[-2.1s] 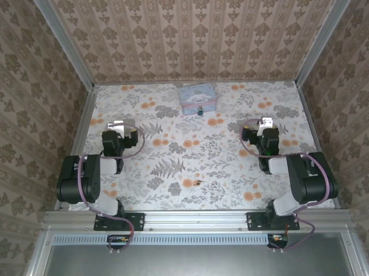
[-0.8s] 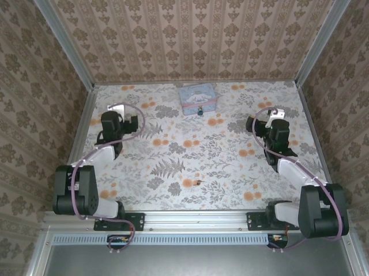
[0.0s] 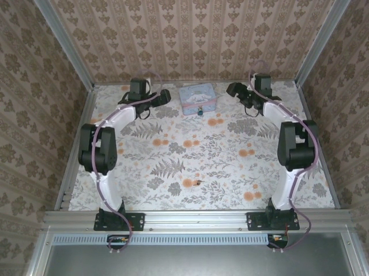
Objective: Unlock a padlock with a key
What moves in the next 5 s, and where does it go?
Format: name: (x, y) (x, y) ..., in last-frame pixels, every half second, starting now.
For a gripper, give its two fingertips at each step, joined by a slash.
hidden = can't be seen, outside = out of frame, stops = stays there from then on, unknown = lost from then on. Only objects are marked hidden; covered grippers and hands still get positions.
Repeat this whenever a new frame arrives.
light blue tin box: (198, 99) (198, 99) (199, 105) (201, 112) (202, 119) (201, 130) stops
small teal padlock: (200, 112) (200, 112) (201, 119) (201, 126) (202, 134) (201, 145) stops
robot's left gripper: (152, 99)/(168, 93) (166, 97)/(179, 89) (179, 96)/(190, 87) (183, 104)/(194, 96) (186, 124)/(200, 117) (183, 132)/(198, 126) (169, 127)/(182, 118) (157, 127)/(170, 119) (155, 130)/(168, 121) (155, 133)/(167, 125) (156, 136)/(168, 127)
robot's right gripper: (227, 87)/(238, 94) (214, 84)/(222, 91) (207, 85)/(214, 91) (209, 96)/(214, 100) (214, 115)/(218, 118) (210, 124)/(217, 130) (215, 128)/(223, 133) (205, 165)/(215, 166) (197, 183)/(207, 184) (193, 181)/(202, 182) (179, 169)/(188, 171)

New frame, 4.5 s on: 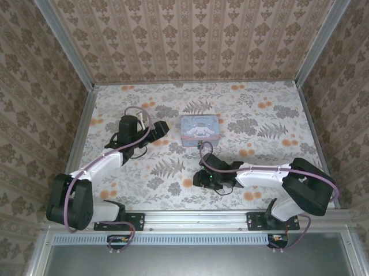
small keys on a ring: hidden hidden hidden (198, 183) (196, 184) (195, 184) (195, 182) (194, 178) (195, 175) (196, 168) (195, 156)
robot's left gripper: (155, 133)/(167, 125) (156, 136)/(168, 127) (154, 137)/(166, 127) (153, 139)/(165, 128) (152, 138)/(163, 127) (152, 138)/(163, 128) (152, 139)/(163, 129) (161, 139)/(173, 130) (171, 144)/(182, 137) (177, 146)/(186, 139) (190, 142)/(195, 137)
robot's right gripper: (193, 181)/(202, 182) (179, 169)/(188, 170) (188, 172)/(196, 172) (186, 179)/(194, 179) (184, 179)/(191, 179) (186, 180)/(190, 179) (186, 176)/(187, 176) (193, 172)/(193, 172) (193, 167)/(194, 167) (194, 163)/(194, 162) (193, 148)/(194, 148)

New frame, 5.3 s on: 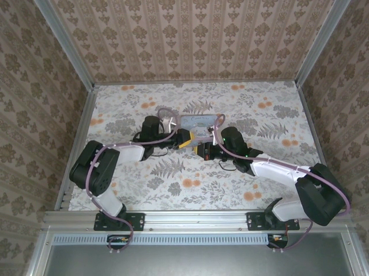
small keys on a ring: (194, 151) (193, 150) (193, 148) (194, 147) (195, 145) (194, 131) (192, 116) (191, 109) stops
robot's left gripper: (192, 140)/(195, 136) (196, 138)/(198, 135) (198, 139)/(199, 137) (198, 139)/(199, 138) (198, 137)/(198, 137) (197, 122)/(197, 122) (191, 105)/(191, 105) (189, 99)/(189, 99) stops
robot's right gripper: (194, 147)/(194, 147) (193, 146)/(193, 146) (194, 145)/(194, 145) (194, 144)/(195, 144) (195, 141)/(198, 141) (202, 123)/(208, 125) (199, 113)/(201, 115) (196, 107)/(197, 109) (192, 106)/(193, 107) stops

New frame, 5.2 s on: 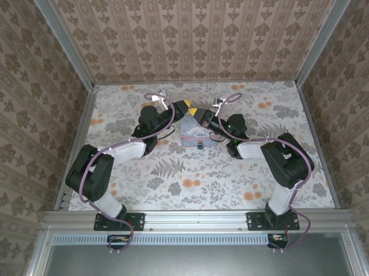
light blue tin box: (200, 131) (200, 131) (200, 131) (200, 131) (200, 131) (200, 130) (202, 127) (203, 125) (204, 124) stops
small teal padlock: (200, 146) (200, 146) (200, 146) (200, 146) (200, 146) (200, 146) (201, 142) (201, 139) (202, 137) hidden hidden
small keys on a ring: (190, 108) (189, 110) (199, 116) (213, 121) (212, 128) (210, 126) stops
robot's left gripper: (190, 100)/(190, 100) (189, 101)/(189, 101) (185, 107)/(189, 104) (185, 131)/(194, 129) (192, 152)/(203, 154) (196, 149)/(207, 152) (200, 143)/(210, 147) (202, 140)/(211, 141) (202, 138)/(212, 139) (203, 137)/(212, 137) (204, 137)/(212, 136)
robot's right gripper: (190, 108)/(190, 108) (190, 108)/(190, 109) (199, 113)/(199, 114) (213, 118)/(213, 118) (212, 125)/(213, 125) (210, 121)/(210, 121) stops

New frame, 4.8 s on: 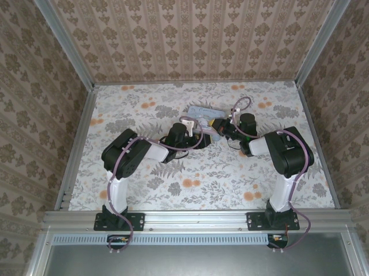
small keys on a ring: (208, 124) (208, 124) (208, 124) (208, 124) (208, 124) (208, 124) (208, 133) (209, 143) (210, 149) (209, 147) (208, 143)
robot's left gripper: (203, 137)/(212, 136) (203, 137)/(211, 136) (205, 139)/(212, 138) (205, 138)/(210, 136) (204, 138)/(209, 136) (206, 136)/(208, 135) (205, 136)/(206, 135) (203, 134)/(203, 133) (204, 136)/(205, 135) stops
robot's right gripper: (209, 121)/(209, 121) (209, 120)/(209, 121) (209, 120)/(209, 121) (209, 120)/(209, 121) (208, 120)/(209, 121) (208, 120)/(209, 120) (209, 122)/(209, 122) (211, 143)/(211, 143) (209, 146)/(209, 146) (209, 144)/(209, 144) (209, 141)/(209, 141)

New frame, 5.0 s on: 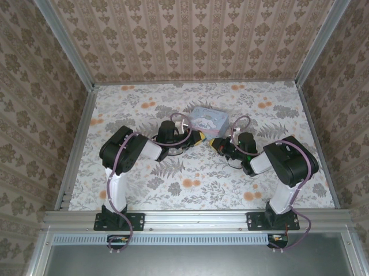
light blue tin box: (208, 124) (208, 124) (209, 124) (210, 124) (210, 124) (210, 124) (210, 124) (209, 121) (207, 119) (206, 119) (204, 118)
small teal padlock: (205, 139) (205, 139) (206, 139) (206, 139) (206, 139) (206, 139) (206, 139) (206, 136) (205, 133) stops
small keys on a ring: (208, 143) (208, 143) (208, 144) (208, 144) (208, 143) (209, 142) (209, 142) (208, 139) (208, 137) stops
robot's left gripper: (205, 136)/(205, 136) (205, 136)/(205, 135) (206, 136)/(207, 135) (206, 136)/(207, 135) (206, 136)/(207, 135) (206, 136)/(207, 135) (206, 136)/(207, 135) (207, 134)/(207, 133) (206, 131)/(207, 130) stops
robot's right gripper: (209, 141)/(209, 141) (207, 140)/(208, 140) (207, 140)/(207, 141) (209, 143)/(209, 143) (209, 142)/(209, 142) (209, 140)/(209, 140) (209, 139)/(209, 139) (209, 137)/(209, 137) (209, 134)/(209, 134) (208, 133)/(208, 133) (207, 131)/(207, 131)

